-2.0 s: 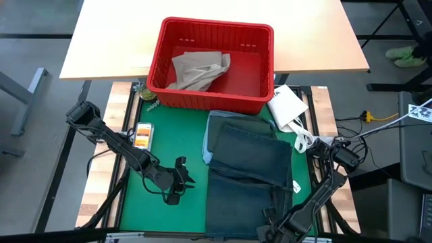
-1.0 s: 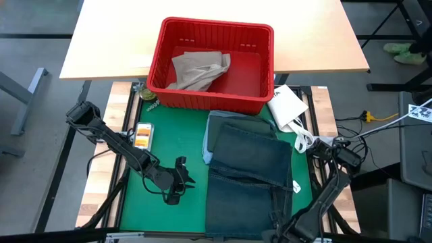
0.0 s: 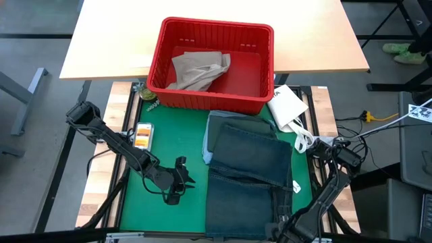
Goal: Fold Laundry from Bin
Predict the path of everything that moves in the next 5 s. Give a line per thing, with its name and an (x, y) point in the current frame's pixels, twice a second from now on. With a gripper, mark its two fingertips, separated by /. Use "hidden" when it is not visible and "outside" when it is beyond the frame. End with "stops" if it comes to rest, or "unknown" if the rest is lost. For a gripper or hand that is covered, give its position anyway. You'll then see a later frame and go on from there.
dark blue jeans: (248, 184) (248, 184) (248, 184) (248, 184) (242, 181) (238, 180) (237, 180) (237, 180) (237, 180) (237, 180) (236, 184)
left gripper: (196, 182)/(195, 187) (196, 182)/(195, 187) (196, 182)/(195, 187) (196, 183)/(195, 187) (196, 187)/(195, 192) (194, 199)/(190, 205) (190, 212)/(183, 222) (190, 218)/(184, 227) (193, 219)/(189, 225) (195, 219)/(193, 223) (190, 217)/(189, 221)
right gripper: (269, 229)/(276, 233) (267, 230)/(273, 234) (265, 231)/(269, 234) (264, 230)/(266, 233) (250, 230)/(253, 233) (239, 229)/(242, 232) (235, 227)/(237, 230) (233, 227)/(236, 229) (234, 227)/(237, 230) (235, 228)/(237, 231) (242, 235)/(245, 238)

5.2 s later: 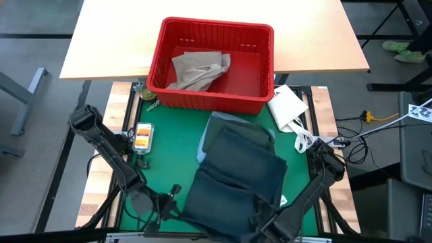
dark blue jeans: (235, 186) (238, 182) (242, 178) (243, 172) (243, 170) stops
left gripper: (187, 216)/(186, 220) (193, 197)/(191, 201) (205, 172)/(203, 176) (214, 147)/(213, 151) (219, 139)/(217, 143) (221, 133)/(218, 142) (224, 129)/(220, 141) (222, 143)/(218, 154) (216, 161)/(211, 172) (215, 161)/(210, 172) (219, 155)/(215, 165)
right gripper: (246, 238)/(248, 241) (252, 228)/(255, 230) (260, 216)/(262, 219) (264, 196)/(266, 198) (266, 181)/(269, 184) (266, 175)/(270, 183) (264, 176)/(271, 186) (258, 180)/(265, 190) (250, 180)/(257, 189) (247, 175)/(254, 185) (246, 173)/(252, 183)

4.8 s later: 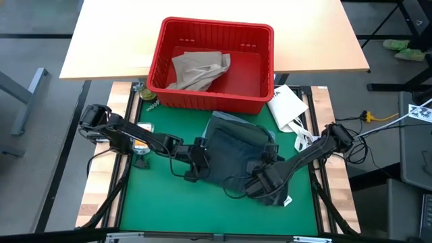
left gripper: (216, 160)/(211, 171) (224, 147)/(221, 156) (226, 145)/(224, 149) (226, 145)/(224, 149) (226, 146)/(224, 149) (223, 148)/(221, 154) (220, 150)/(218, 159) stops
right gripper: (246, 173)/(252, 183) (245, 174)/(251, 184) (246, 173)/(251, 182) (246, 173)/(251, 183) (248, 172)/(253, 182) (257, 165)/(262, 175) (266, 157)/(270, 169) (270, 154)/(274, 166) (271, 152)/(274, 164) stops

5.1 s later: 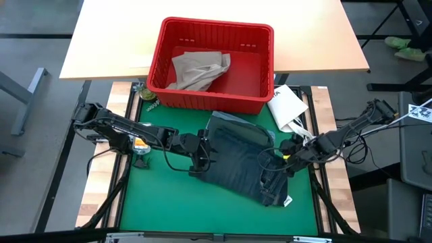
dark blue jeans: (243, 168) (243, 168) (242, 169) (240, 169) (239, 169) (238, 169) (236, 168) (235, 166) (234, 159) (233, 153) (234, 150)
left gripper: (218, 151)/(216, 162) (219, 151)/(217, 162) (219, 141)/(217, 151) (220, 130)/(217, 140) (218, 125)/(215, 134) (214, 128)/(211, 135) (210, 131)/(207, 136) (205, 131)/(202, 135) (200, 126)/(197, 130) (200, 121)/(197, 125) (216, 117)/(213, 122)
right gripper: (271, 153)/(273, 162) (269, 155)/(270, 159) (268, 155)/(269, 159) (267, 156)/(268, 159) (266, 156)/(268, 159) (265, 155)/(267, 158) (264, 154)/(266, 158) (264, 152)/(266, 156) (265, 148)/(266, 152) (265, 146)/(265, 150) (262, 149)/(263, 153)

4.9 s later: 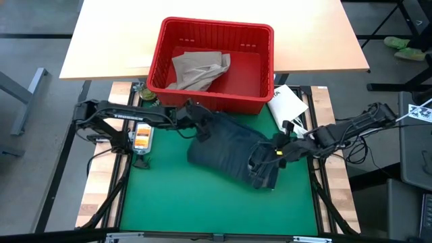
left gripper: (215, 117)/(213, 122) (217, 116)/(215, 121) (220, 114)/(217, 120) (218, 114)/(215, 124) (216, 127)/(212, 138) (216, 143)/(213, 154) (220, 147)/(217, 156) (220, 141)/(217, 149) (221, 135)/(217, 142) (222, 126)/(219, 131) (222, 122)/(219, 128)
right gripper: (262, 148)/(263, 153) (263, 151)/(264, 155) (264, 153)/(265, 157) (265, 150)/(268, 159) (261, 147)/(264, 159) (251, 148)/(254, 160) (243, 148)/(246, 160) (241, 150)/(244, 161) (239, 151)/(243, 162) (231, 165)/(235, 174) (228, 170)/(233, 178)

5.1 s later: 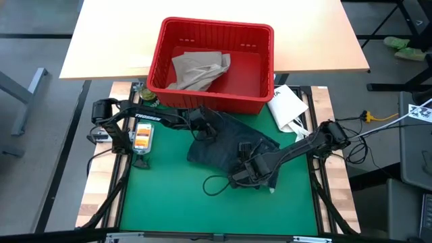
dark blue jeans: (234, 150) (234, 150) (237, 149) (240, 149) stops
left gripper: (222, 122)/(219, 128) (217, 126)/(214, 133) (216, 135)/(213, 143) (216, 145)/(213, 153) (216, 154)/(213, 162) (215, 157)/(212, 165) (215, 160)/(211, 168) (216, 162)/(213, 170) (215, 151)/(211, 161) (213, 128)/(210, 139) (213, 101)/(209, 112)
right gripper: (228, 170)/(233, 178) (235, 171)/(240, 179) (242, 168)/(247, 176) (250, 166)/(255, 174) (256, 163)/(261, 171) (258, 156)/(262, 166) (260, 150)/(263, 160) (261, 149)/(264, 160) (259, 147)/(263, 158) (257, 146)/(260, 157) (254, 147)/(258, 158)

